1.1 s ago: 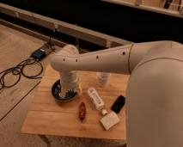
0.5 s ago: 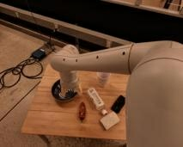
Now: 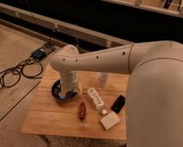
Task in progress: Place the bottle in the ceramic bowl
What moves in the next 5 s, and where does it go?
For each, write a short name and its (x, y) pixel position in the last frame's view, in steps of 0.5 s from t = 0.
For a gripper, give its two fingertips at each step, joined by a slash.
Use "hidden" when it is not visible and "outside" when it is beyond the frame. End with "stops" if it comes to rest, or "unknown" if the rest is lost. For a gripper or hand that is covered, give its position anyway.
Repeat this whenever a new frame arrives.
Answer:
robot's right gripper: (64, 96)/(82, 94) (64, 96)/(82, 94) (64, 96)/(82, 94) (64, 96)/(82, 94) (65, 97)/(83, 95) (78, 97)/(95, 94) (88, 100)/(104, 97) (91, 104)/(105, 100) (91, 104)/(104, 100) (91, 105)/(103, 102) (96, 104)/(99, 103)

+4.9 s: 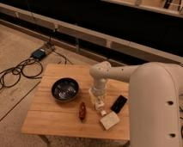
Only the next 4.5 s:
white plastic bottle: (97, 101) (94, 95) (85, 91) (75, 91) (71, 90) (68, 89) (68, 88) (68, 89) (68, 89) (67, 90)
robot's right gripper: (95, 104)/(100, 103) (94, 99)/(96, 98) (85, 95)/(86, 94) (76, 94)/(77, 93) (72, 94)/(73, 93) (69, 92)/(71, 91) (64, 94)/(74, 88) (64, 95)/(76, 87) (64, 94)/(76, 87) (65, 92)/(78, 85)

